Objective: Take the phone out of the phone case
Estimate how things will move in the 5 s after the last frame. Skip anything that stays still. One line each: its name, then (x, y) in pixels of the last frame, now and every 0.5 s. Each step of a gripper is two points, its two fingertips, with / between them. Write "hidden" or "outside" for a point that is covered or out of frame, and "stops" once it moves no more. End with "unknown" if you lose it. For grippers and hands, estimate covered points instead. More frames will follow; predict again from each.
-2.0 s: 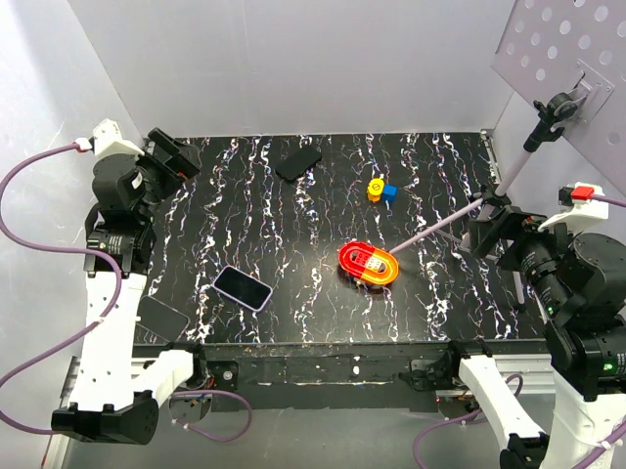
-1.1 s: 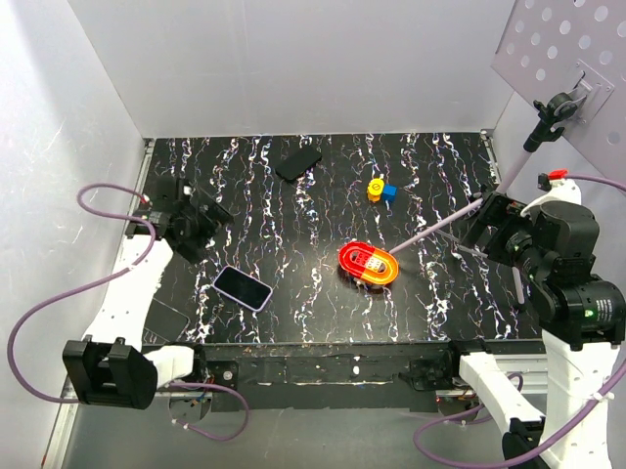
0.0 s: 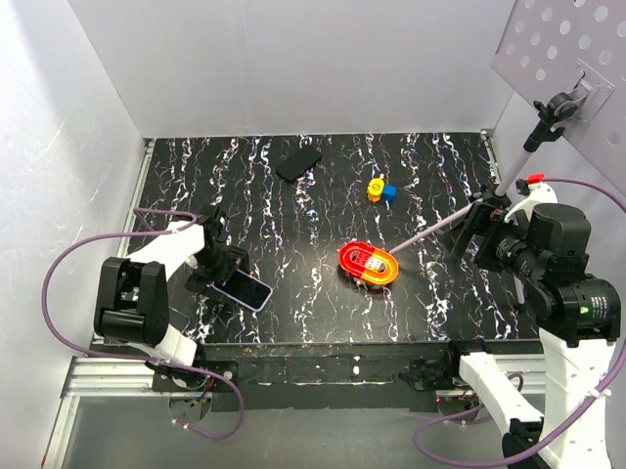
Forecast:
phone in lavender case: (243, 288) (243, 288) (244, 289) (290, 289) (316, 277) (326, 278) (325, 277) (333, 257) (343, 247) stops
robot's left gripper: (231, 304)/(247, 274) (235, 306)/(250, 278) (241, 302)/(253, 281) (279, 298)/(304, 293) (305, 273)/(324, 286) (318, 273)/(331, 293) (317, 270)/(338, 293) (287, 254)/(315, 242) (323, 254)/(328, 238) (343, 246)/(344, 235) (340, 247)/(343, 240)
robot's right gripper: (442, 236)/(478, 245) (436, 236)/(470, 244) (407, 254)/(436, 259) (378, 276)/(402, 281) (357, 255)/(374, 264) (335, 272)/(349, 278) (337, 278)/(337, 278) (350, 262)/(351, 262) (357, 253)/(357, 253) (358, 250)/(358, 251) (353, 251)/(363, 258)

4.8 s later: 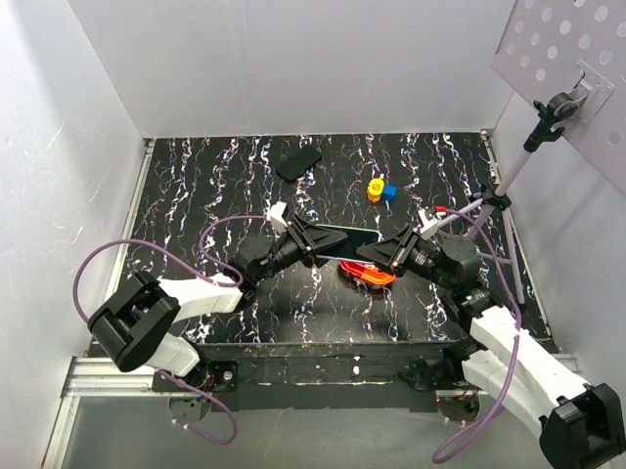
phone in lavender case: (345, 243) (339, 251) (341, 260) (340, 253) (339, 245) (335, 239) (326, 236) (323, 235) (321, 235) (311, 233) (302, 229)
robot's left gripper: (345, 243)/(346, 234) (336, 249)/(342, 246) (341, 257)/(344, 253) (328, 249)/(330, 241) (342, 236)/(342, 233) (343, 225)/(344, 224) (333, 225)/(333, 225) (334, 227)/(334, 226) (333, 226)/(332, 225) (326, 232)/(325, 231) (324, 221)/(323, 219)
robot's right gripper: (358, 250)/(359, 252) (348, 265)/(361, 266) (343, 270)/(344, 270) (345, 264)/(345, 264) (339, 256)/(339, 256) (336, 257)/(341, 256) (343, 281)/(342, 278) (335, 270)/(335, 269) (329, 283)/(329, 282) (320, 291)/(319, 289) (300, 280)/(301, 277)

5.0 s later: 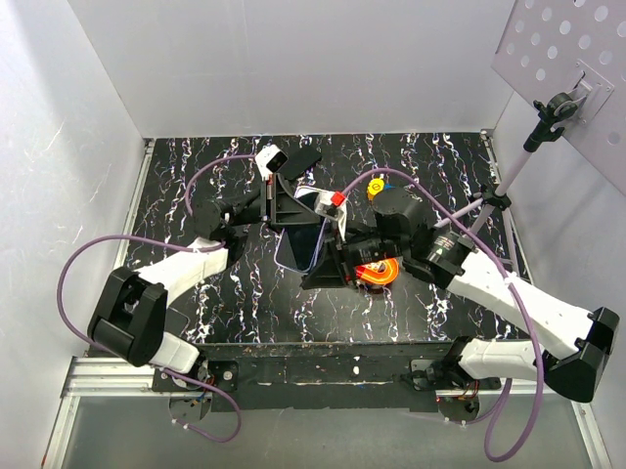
phone in lavender case: (302, 230) (296, 224) (289, 218) (289, 209) (292, 204) (294, 204) (290, 200) (286, 199) (284, 202) (295, 216) (295, 217)
robot's left gripper: (324, 221)/(323, 220) (327, 199)/(325, 197) (299, 199)/(297, 197) (297, 190)/(295, 188) (299, 184)/(297, 182) (299, 184)/(297, 182) (295, 180)/(293, 178) (294, 183)/(290, 180) (293, 186)/(291, 183) (308, 209)/(307, 206) (307, 201)/(307, 200)
robot's right gripper: (301, 281)/(302, 279) (316, 249)/(318, 247) (312, 276)/(325, 266) (294, 251)/(302, 243) (287, 245)/(295, 236) (284, 236)/(289, 231) (281, 236)/(282, 235) (272, 238)/(275, 232) (282, 231)/(285, 225) (314, 272)/(325, 259) (314, 262)/(320, 255)

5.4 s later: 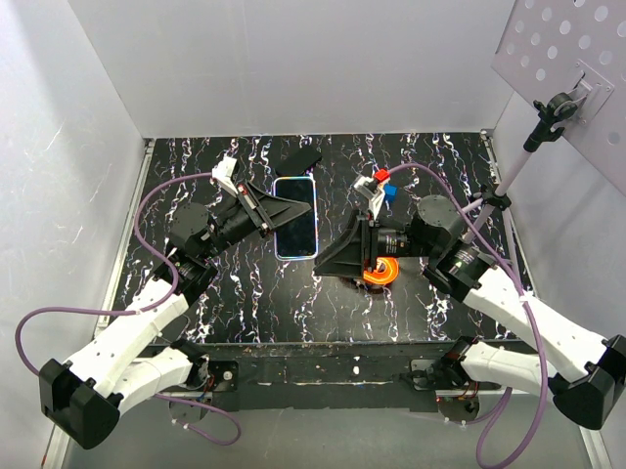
phone in lavender case: (295, 218) (295, 217) (295, 217) (293, 210) (294, 211) (286, 212) (277, 207) (279, 204) (279, 199) (284, 199) (290, 201)
robot's left gripper: (309, 205)/(309, 204) (310, 205)/(310, 204) (310, 204)/(310, 203) (314, 206)/(312, 203) (312, 198)/(310, 196) (310, 202)/(309, 201) (286, 187)/(286, 187) (292, 184)/(292, 183) (292, 183)/(291, 182) (301, 185)/(300, 183) (308, 189)/(306, 186)
robot's right gripper: (314, 268)/(314, 260) (305, 265)/(306, 261) (299, 267)/(299, 265) (290, 266)/(291, 261) (292, 259)/(293, 258) (297, 282)/(301, 272) (293, 255)/(295, 249) (293, 245)/(294, 241) (292, 236)/(293, 235) (293, 238)/(294, 236) (286, 247)/(287, 245)

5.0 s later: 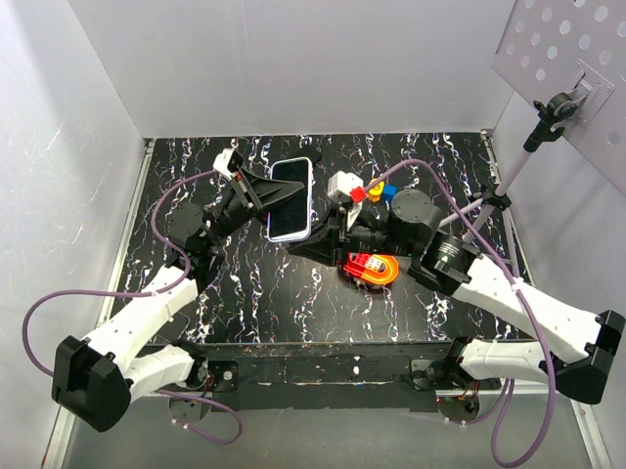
phone in lavender case: (290, 199) (291, 224) (295, 217) (297, 217) (296, 212) (291, 206) (293, 196) (294, 185) (295, 181) (297, 189) (307, 222)
robot's left gripper: (307, 188)/(305, 186) (308, 209)/(307, 208) (311, 204)/(311, 203) (313, 206)/(312, 205) (314, 201)/(313, 200) (311, 197)/(308, 195) (312, 187)/(310, 185) (309, 173)/(307, 171) (311, 168)/(309, 166) (313, 180)/(312, 177) (322, 209)/(322, 208)
robot's right gripper: (287, 246)/(287, 244) (303, 265)/(307, 257) (300, 273)/(301, 266) (299, 269)/(299, 269) (296, 263)/(296, 261) (292, 260)/(292, 257) (295, 245)/(297, 242) (293, 231)/(294, 230) (296, 225)/(298, 224) (308, 241)/(311, 240) (326, 270)/(337, 265)

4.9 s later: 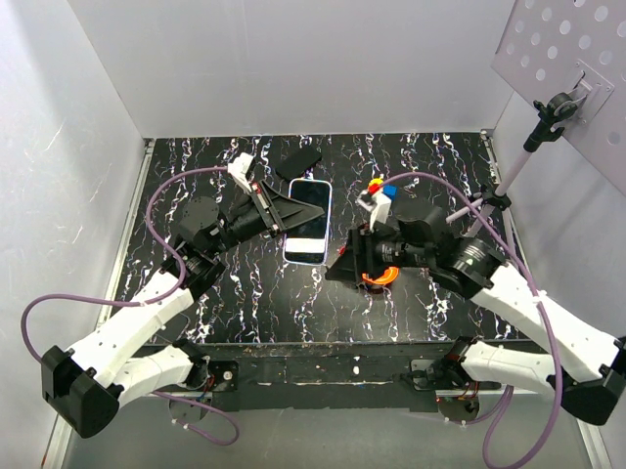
phone in lavender case: (307, 222) (306, 220) (304, 216) (302, 214) (301, 213) (301, 214) (301, 217) (300, 215) (300, 215) (298, 213) (295, 210)
robot's left gripper: (322, 209)/(322, 208) (321, 209)/(321, 208) (317, 203)/(318, 201) (315, 201)/(316, 200) (315, 201)/(315, 200) (315, 202)/(315, 200) (314, 205)/(315, 203) (313, 204)/(314, 202) (313, 203)/(313, 201) (312, 202)/(312, 200) (308, 198)/(308, 196)
robot's right gripper: (325, 275)/(338, 269) (322, 250)/(326, 249) (321, 255)/(324, 254) (316, 254)/(319, 253) (317, 254)/(320, 253) (317, 254)/(320, 253) (319, 253)/(321, 252) (312, 250)/(315, 250) (314, 251)/(317, 250) (314, 251)/(317, 250) (308, 244)/(311, 245)

